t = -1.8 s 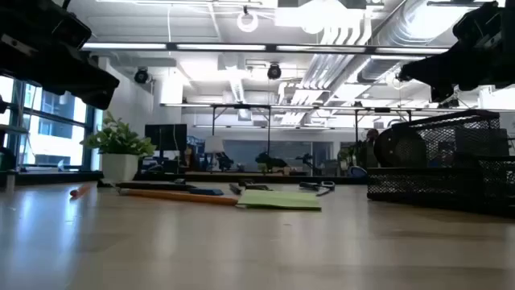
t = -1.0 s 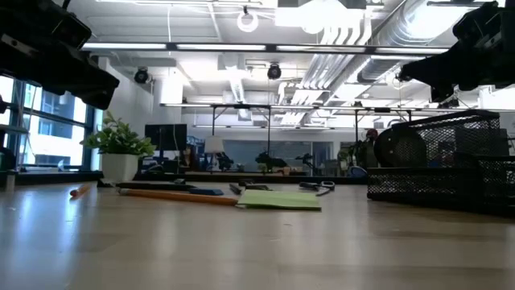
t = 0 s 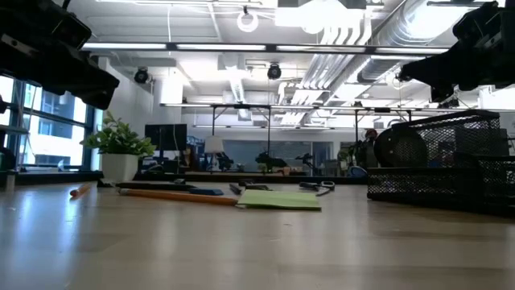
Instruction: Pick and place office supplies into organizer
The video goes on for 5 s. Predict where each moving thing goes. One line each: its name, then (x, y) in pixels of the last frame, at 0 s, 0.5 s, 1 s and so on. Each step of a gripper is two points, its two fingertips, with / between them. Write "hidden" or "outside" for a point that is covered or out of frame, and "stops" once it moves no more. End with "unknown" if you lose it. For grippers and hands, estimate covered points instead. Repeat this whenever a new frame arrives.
robot's left gripper: (115, 84)/(113, 83) (115, 84)/(113, 83) (115, 84)/(113, 83) (115, 84)/(113, 83) (115, 83)/(113, 82) (125, 57)/(123, 55) (131, 16)/(129, 14) (138, 0)/outside (205, 35)/(205, 34) (225, 49)/(225, 48) (226, 26)/(225, 25)
robot's right gripper: (402, 71)/(402, 71) (402, 72)/(402, 72) (402, 71)/(402, 72) (402, 71)/(402, 71) (402, 71)/(402, 71) (402, 71)/(402, 71) (402, 52)/(402, 52) (396, 50)/(396, 50) (369, 88)/(372, 94) (341, 113)/(348, 115) (329, 166)/(341, 166)

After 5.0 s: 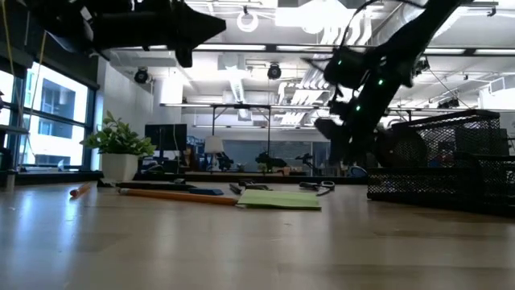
scissors: (318, 187) (319, 187) (320, 188) (327, 188) (340, 171) (355, 128) (371, 85) (386, 70) (401, 94) (417, 119) (420, 124)
robot's right gripper: (329, 166)/(341, 166) (329, 184)/(342, 184) (330, 184)/(337, 184) (333, 186)/(338, 186) (335, 183)/(335, 183) (329, 108)/(329, 108) (353, 30)/(353, 30) (375, 42)/(375, 42) (392, 86)/(393, 86) (388, 85)/(395, 84) (399, 91)/(407, 92)

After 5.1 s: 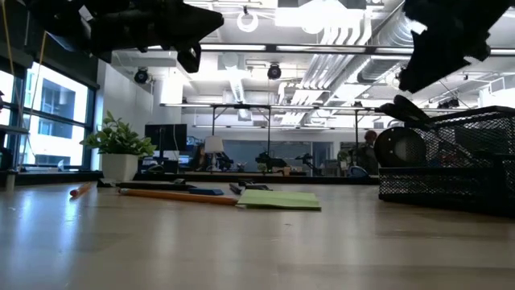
black pen: (235, 188) (235, 188) (235, 188) (235, 188) (235, 188) (239, 187) (251, 146) (290, 79) (371, 63) (405, 71) (441, 89)
robot's left gripper: (222, 20)/(222, 18) (212, 18)/(211, 16) (180, 20)/(180, 19) (178, 26)/(177, 25) (178, 27)/(177, 25) (178, 27)/(177, 25) (174, 19)/(174, 18) (172, 15)/(171, 14) (173, 16)/(172, 15) (174, 20)/(174, 19) (175, 25)/(174, 23)
robot's right gripper: (401, 88)/(409, 90) (325, 57)/(333, 64) (265, 91)/(274, 96) (225, 156)/(236, 158) (229, 192)/(240, 191) (237, 191)/(239, 191) (244, 157)/(244, 156) (282, 71)/(283, 71) (366, 60)/(367, 61) (394, 63)/(394, 64) (414, 75)/(416, 78)

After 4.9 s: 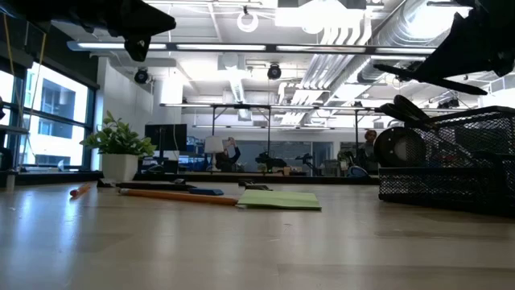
black pen: (430, 80) (469, 113) (488, 129) stops
robot's left gripper: (175, 24)/(174, 23) (174, 26)/(174, 24) (175, 25)/(174, 24) (175, 27)/(175, 25) (175, 29)/(175, 27) (174, 30)/(174, 28) (160, 16)/(159, 14) (165, 17)/(164, 15) outside outside outside
robot's right gripper: (415, 76)/(416, 78) (415, 77)/(417, 80) (439, 102)/(444, 105) (393, 53)/(397, 57) (319, 44)/(323, 50) (271, 74)/(276, 77) (245, 145)/(260, 148) (242, 155)/(262, 159) (245, 158)/(270, 164) (245, 165)/(271, 169) (241, 192)/(268, 194)

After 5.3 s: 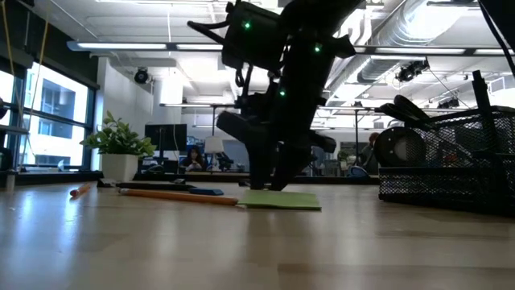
black binder clip: (265, 188) (271, 170) (301, 105) (367, 98) (385, 131) (403, 165) (417, 192) stops
robot's right gripper: (255, 194)/(272, 193) (256, 173)/(270, 173) (292, 95)/(301, 97) (371, 104)/(377, 100) (407, 121)/(414, 114) (399, 121)/(410, 113) (340, 110)/(356, 107) (230, 94)/(247, 99) (202, 128)/(216, 131) (194, 183)/(210, 181) (204, 192)/(215, 188)

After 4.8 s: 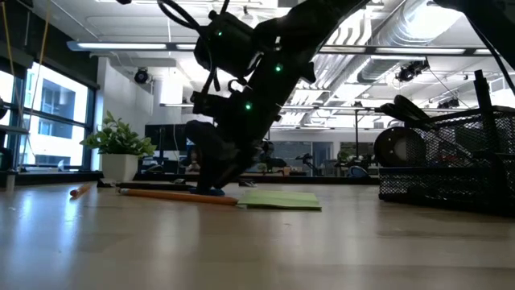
blue eraser: (207, 192) (213, 191) (224, 189) (234, 188) (234, 191) (234, 191) (234, 191) (234, 192) (274, 184) (348, 153) (389, 139)
robot's right gripper: (201, 192)/(216, 188) (208, 195)/(212, 194) (221, 148)/(224, 148) (278, 120)/(279, 120) (225, 155)/(229, 153) (234, 179)/(237, 177) (235, 195)/(237, 191) (242, 197)/(242, 196) (270, 174)/(271, 174) (364, 151)/(361, 150) (400, 135)/(399, 133)

